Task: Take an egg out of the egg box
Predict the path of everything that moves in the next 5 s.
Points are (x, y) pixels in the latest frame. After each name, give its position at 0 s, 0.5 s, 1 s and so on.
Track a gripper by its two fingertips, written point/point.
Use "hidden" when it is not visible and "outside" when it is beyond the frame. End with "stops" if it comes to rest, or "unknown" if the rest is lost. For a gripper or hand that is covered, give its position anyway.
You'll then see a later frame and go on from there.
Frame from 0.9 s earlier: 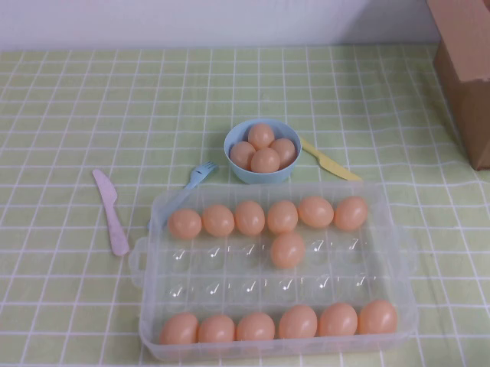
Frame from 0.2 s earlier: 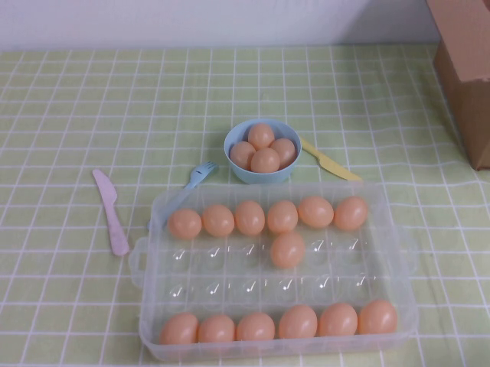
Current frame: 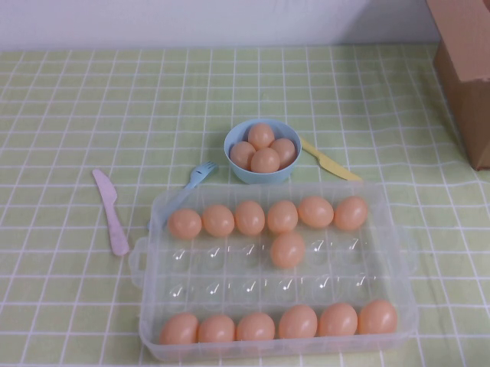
brown egg: (185, 224) (185, 224) (185, 224) (185, 224) (185, 224) (185, 224) (185, 224) (185, 224) (185, 223) (186, 213) (213, 171)
robot's left gripper: outside outside outside (5, 266)/(5, 266) (70, 221)/(70, 221) (174, 206)/(177, 207) (171, 205)/(197, 226) (176, 210)/(200, 231) (176, 213)/(197, 232) (177, 213)/(196, 230) (194, 153)/(217, 171)

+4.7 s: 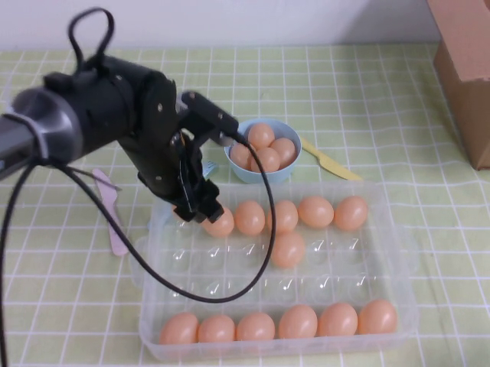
brown egg: (188, 206) (230, 148) (255, 117) (256, 127) (257, 135) stops
robot's left gripper: (181, 196)/(201, 214) (216, 110)/(240, 127) (249, 111)/(271, 125) (240, 125)/(261, 137) (235, 124)/(263, 139) (224, 99)/(247, 113) (146, 114)/(146, 114) (92, 219)/(92, 219) (11, 279)/(11, 279) outside outside

